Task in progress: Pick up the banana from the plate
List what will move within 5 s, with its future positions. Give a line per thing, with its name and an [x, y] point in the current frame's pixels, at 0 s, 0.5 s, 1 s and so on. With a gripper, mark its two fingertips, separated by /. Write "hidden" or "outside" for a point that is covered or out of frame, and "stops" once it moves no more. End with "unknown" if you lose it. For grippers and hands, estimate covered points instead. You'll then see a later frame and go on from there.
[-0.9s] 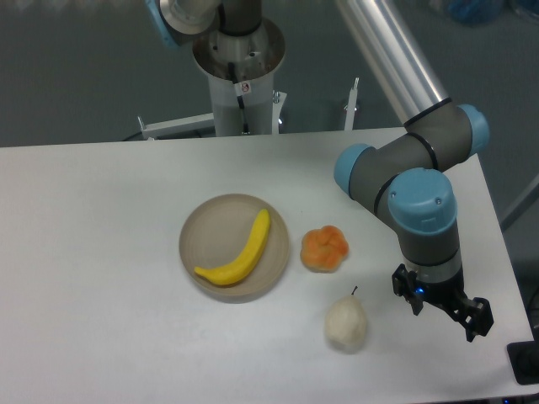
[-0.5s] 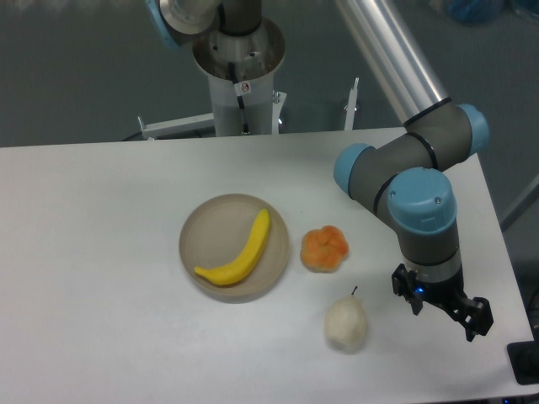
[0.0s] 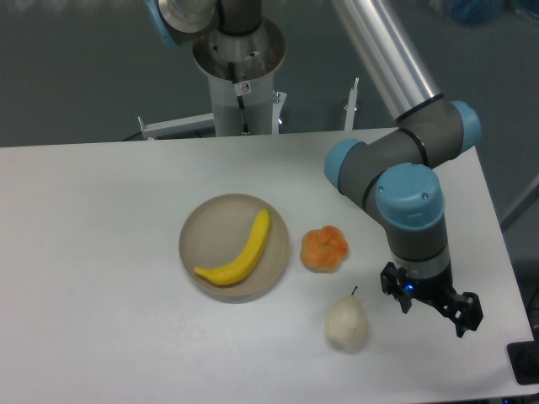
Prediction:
yellow banana: [242, 255] [242, 255] [242, 255] [242, 255] [242, 255] [241, 256] [242, 255] [278, 267] [342, 268] [381, 275] [399, 283]
gripper: [462, 334]/[411, 312] [406, 286]/[359, 266] [324, 263]/[283, 244] [280, 257]/[242, 238] [274, 255]/[236, 237] [258, 253]/[242, 246] [256, 254]/[247, 250] [287, 267]/[277, 262] [372, 268]/[360, 262] [402, 270]/[390, 265] [425, 280]/[412, 275]

